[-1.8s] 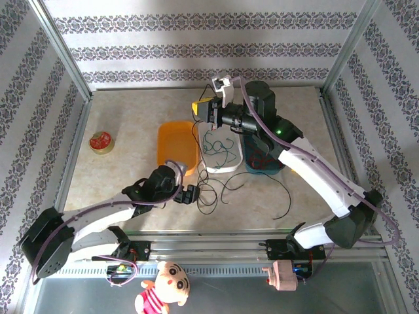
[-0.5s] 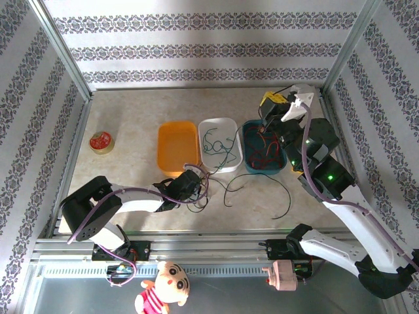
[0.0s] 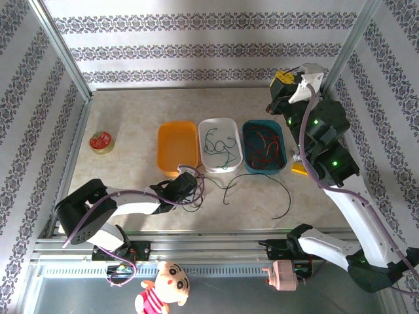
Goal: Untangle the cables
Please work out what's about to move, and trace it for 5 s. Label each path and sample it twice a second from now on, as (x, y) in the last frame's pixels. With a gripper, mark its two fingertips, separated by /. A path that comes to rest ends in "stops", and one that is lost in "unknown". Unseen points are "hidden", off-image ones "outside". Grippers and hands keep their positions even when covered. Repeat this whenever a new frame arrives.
black cable: (294, 69) (211, 99) (182, 128) (172, 143) (173, 150) (173, 152) stops
black cable: (208, 184) (208, 184) (208, 184) (208, 184) (208, 184) (208, 184) (208, 184) (208, 181) (208, 175) (208, 169) (205, 165)
black cable: (194, 194) (193, 196) (193, 196) (193, 196) (193, 196) (193, 196) (193, 196) (194, 192) (197, 184) (199, 176) (195, 170)
robot's left gripper: (188, 186)/(188, 186) (180, 174)/(192, 177) (132, 168)/(152, 161) (129, 171)/(150, 164) (135, 171)/(156, 166) (172, 179)/(190, 185) (176, 193)/(190, 199) (175, 202)/(181, 204) (184, 193)/(184, 193) (187, 171)/(187, 171) (184, 163)/(184, 163)
robot's right gripper: (277, 74)/(277, 74) (226, 80)/(226, 80) (179, 103)/(179, 103) (174, 136)/(174, 136) (171, 147)/(179, 145) (191, 142)/(201, 140) (210, 147)/(220, 146) (210, 148)/(219, 146) (214, 144)/(223, 143) (211, 145)/(220, 143) (210, 171)/(214, 170)

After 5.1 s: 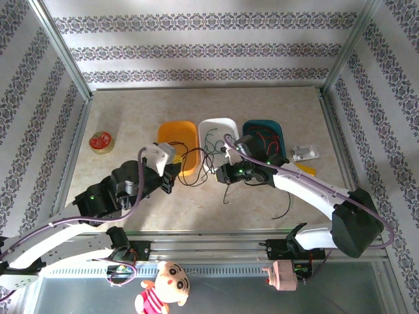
black cable: (204, 164) (208, 163) (211, 168) (213, 167) (216, 163) (225, 149) (222, 136) (202, 136) (177, 143) stops
black cable: (194, 168) (196, 167) (198, 171) (198, 172) (195, 171) (188, 168) (175, 165) (162, 158) (149, 146) (159, 143) (174, 145)
robot's left gripper: (182, 159)/(182, 159) (183, 158)/(183, 158) (188, 161)/(188, 161) (190, 165)/(190, 165) (188, 164)/(188, 164) (172, 168)/(172, 168) (163, 170)/(163, 170) (137, 156)/(137, 156) (132, 152)/(132, 152) (143, 149)/(143, 149) (161, 151)/(161, 151)
robot's right gripper: (216, 176)/(219, 175) (228, 167)/(236, 164) (216, 164)/(224, 159) (215, 166)/(222, 162) (219, 168)/(219, 168) (257, 137)/(257, 137) (282, 117)/(282, 117) (211, 130)/(211, 130) (182, 129)/(182, 129) (183, 139)/(192, 138) (194, 143)/(201, 139)

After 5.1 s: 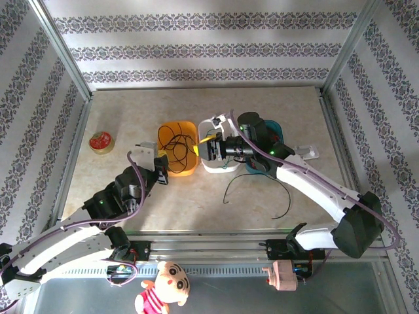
black cable: (177, 145) (197, 146) (218, 146) (215, 146) (196, 145) (186, 145) (182, 145) (178, 145) (180, 146) stops
robot's left gripper: (165, 152)/(165, 152) (174, 153)/(174, 153) (163, 147)/(163, 147) (164, 146)/(164, 146) (171, 150)/(187, 157) (173, 154)/(181, 157) (160, 148)/(161, 148) (162, 146)/(163, 146) (170, 142)/(171, 142) (165, 133)/(187, 134) (215, 192)/(227, 209)
robot's right gripper: (194, 148)/(201, 143) (195, 155)/(197, 154) (228, 151)/(228, 151) (222, 148)/(222, 148) (199, 145)/(199, 145) (196, 154)/(196, 154) (214, 144)/(214, 144) (187, 143)/(190, 143) (205, 138)/(215, 138) (236, 162)/(247, 162) (258, 160)/(269, 164)

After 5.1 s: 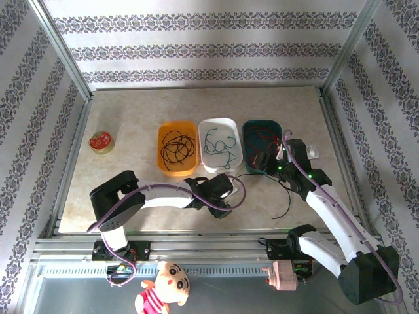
black cable: (261, 188) (262, 186) (237, 166) (228, 164) (225, 164) (226, 159) (219, 158) (206, 151) (193, 143) (180, 135) (179, 135)
robot's left gripper: (215, 193)/(226, 209) (226, 192)/(226, 192) (217, 152)/(217, 153) (206, 147)/(206, 147) (207, 149)/(208, 149) (202, 156)/(202, 156) (208, 163)/(214, 167) (179, 152)/(196, 157) (117, 163)/(135, 155) (119, 164)/(138, 156) (121, 164)/(140, 157)
robot's right gripper: (258, 160)/(269, 164) (257, 161)/(267, 165) (248, 164)/(259, 166) (239, 164)/(251, 165) (228, 154)/(237, 154) (237, 141)/(237, 141) (224, 134)/(224, 134) (215, 129)/(215, 129) (189, 116)/(190, 116) (183, 114)/(183, 114) (182, 127)/(182, 127)

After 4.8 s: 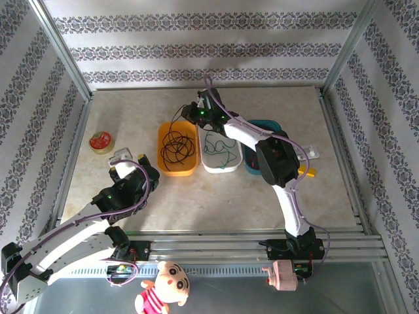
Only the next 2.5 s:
black cable: (178, 130) (180, 141) (181, 147) stops
robot's left gripper: (121, 164)/(139, 157) (122, 165)/(141, 157) (121, 164)/(141, 157) (94, 166)/(119, 155) (104, 166)/(128, 161) (111, 151)/(134, 146)
robot's right gripper: (181, 114)/(182, 114) (182, 135)/(184, 135) (186, 123)/(197, 122) (261, 145)/(287, 145) (286, 158)/(310, 164) (276, 145)/(298, 147)

